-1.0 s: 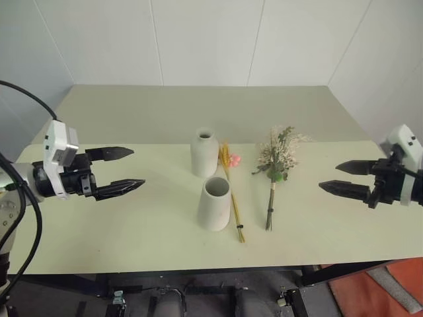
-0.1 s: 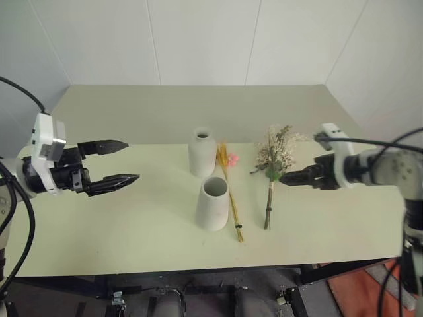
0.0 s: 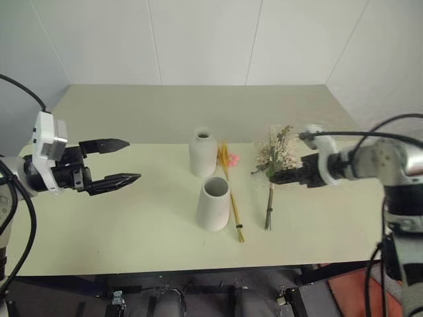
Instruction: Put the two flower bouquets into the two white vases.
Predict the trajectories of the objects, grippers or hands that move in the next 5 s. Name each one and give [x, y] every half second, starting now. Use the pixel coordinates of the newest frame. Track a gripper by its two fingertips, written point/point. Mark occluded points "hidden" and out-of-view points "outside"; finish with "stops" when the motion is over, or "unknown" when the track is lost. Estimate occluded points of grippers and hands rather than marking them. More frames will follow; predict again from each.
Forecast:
cream and green dried flower bouquet: [275, 165] [275, 165] [270, 136] [256, 43] [207, 38] [192, 58] [192, 79] stops
yellow wheat bouquet with pink flowers: [229, 181] [229, 181] [228, 181] [225, 181] [225, 181] [225, 181] [225, 181] [225, 181] [228, 180] [250, 162] [299, 79]
left gripper: [130, 144]/[141, 175] [137, 142]/[148, 174] [141, 141]/[151, 172] [136, 137]/[147, 167] [123, 139]/[138, 166] [121, 137]/[137, 165] [121, 137]/[137, 165] [125, 139]/[139, 167] [125, 141]/[139, 170] [125, 139]/[139, 169] [130, 136]/[142, 166]
right gripper: [274, 176]/[269, 180] [269, 179]/[264, 183] [268, 153]/[265, 157] [247, 71]/[241, 72] [200, 64]/[194, 65] [188, 94]/[182, 96] [226, 124]/[206, 137] [236, 166]/[230, 170] [227, 176]/[222, 179] [242, 162]/[237, 166] [291, 94]/[285, 96]

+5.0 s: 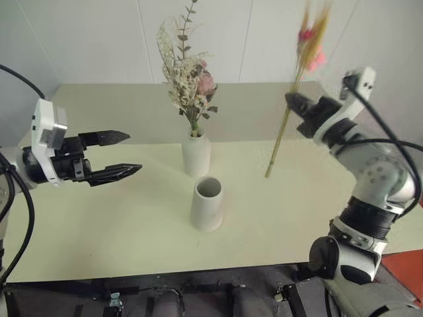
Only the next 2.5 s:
yellow wheat bouquet with pink flowers: [299, 79] [245, 61] [235, 83] [223, 132] [180, 168] [179, 158]
right gripper: [291, 94]/[285, 96] [241, 58]/[236, 57] [230, 97]/[223, 101] [224, 141]/[217, 158] [287, 178]/[286, 202] [331, 166]/[323, 189]

